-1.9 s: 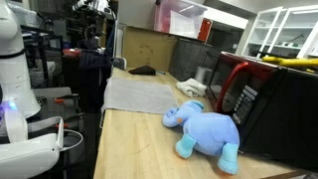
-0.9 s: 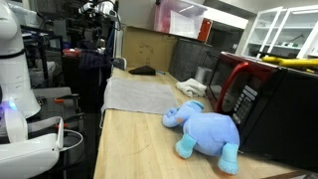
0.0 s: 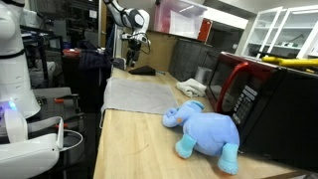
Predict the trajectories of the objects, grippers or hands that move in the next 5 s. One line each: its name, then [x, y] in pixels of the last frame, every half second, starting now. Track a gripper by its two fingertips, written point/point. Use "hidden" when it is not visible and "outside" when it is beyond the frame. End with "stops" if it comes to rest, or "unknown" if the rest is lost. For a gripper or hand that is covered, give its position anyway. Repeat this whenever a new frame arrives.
gripper: [132, 67]/[128, 65] [148, 74]/[145, 72] [159, 80]/[156, 79] [167, 84]/[165, 83] [168, 87]/[166, 86] [168, 87]/[166, 85] [170, 84]/[170, 82] [171, 83]/[171, 81] [170, 84]/[172, 81] [166, 91]/[169, 88] [167, 91]/[169, 88]

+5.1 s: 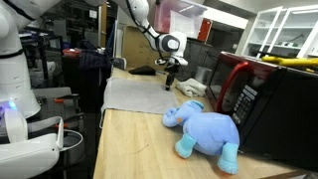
grey towel: [140, 96] [140, 96] [142, 95] [149, 93] [152, 92] [152, 92] [147, 91] [141, 90] [136, 90] stops
gripper: [168, 91]/[169, 89] [170, 92]/[171, 91] [176, 88]/[176, 88] [185, 85]/[186, 85] [186, 81]/[186, 81] [173, 74]/[173, 74] [158, 70]/[158, 70] [148, 67]/[148, 67] [136, 64]/[137, 64] [138, 63]/[142, 61] [151, 77]/[159, 75]

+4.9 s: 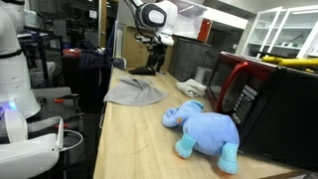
grey towel: [136, 92] [136, 92] [136, 92] [135, 92] [135, 92] [137, 92] [142, 91] [144, 92] [145, 92] [141, 92] [137, 92]
gripper: [150, 74]/[157, 72] [158, 88]/[165, 86] [165, 92]/[172, 89] [164, 98]/[169, 96] [162, 97]/[163, 97] [170, 95]/[170, 95] [183, 98]/[183, 98] [191, 97]/[191, 97] [180, 81]/[180, 81] [161, 77]/[161, 77] [143, 79]/[143, 79]

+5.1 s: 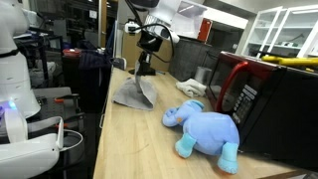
grey towel: [136, 92] [133, 92] [131, 95] [131, 95] [131, 95] [131, 95] [131, 95] [131, 95] [132, 96] [131, 98] [135, 98]
gripper: [139, 78]/[139, 78] [122, 74]/[122, 74] [120, 71]/[119, 66] [135, 65]/[135, 58] [142, 68]/[140, 62] [156, 80]/[155, 76] [155, 87]/[155, 85] [154, 94]/[153, 92] [146, 102]/[147, 99] [143, 113]/[145, 110] [151, 117]/[152, 115]

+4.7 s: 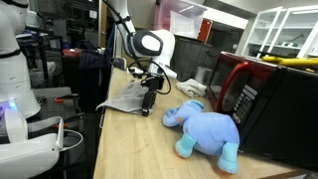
grey towel: [131, 98] [139, 98] [152, 94] [161, 91] stops
gripper: [145, 118]/[148, 115] [160, 109]/[160, 109] [174, 89]/[174, 89] [188, 89]/[188, 87] [184, 79]/[185, 75] [166, 72]/[168, 68] [152, 74]/[156, 71] [148, 78]/[153, 75] [146, 82]/[150, 80] stops

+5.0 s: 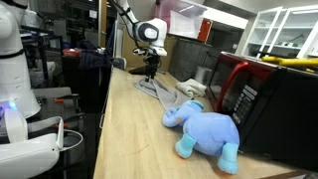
gripper: [148, 82]/[152, 79] [147, 85]/[152, 82] [150, 87]/[153, 85] [153, 84]/[154, 83] [152, 81]/[153, 81] [152, 80]/[152, 80] [149, 68]/[149, 68] [141, 63]/[141, 63] [134, 62]/[135, 61] [138, 61]/[140, 58] [146, 64]/[147, 60]

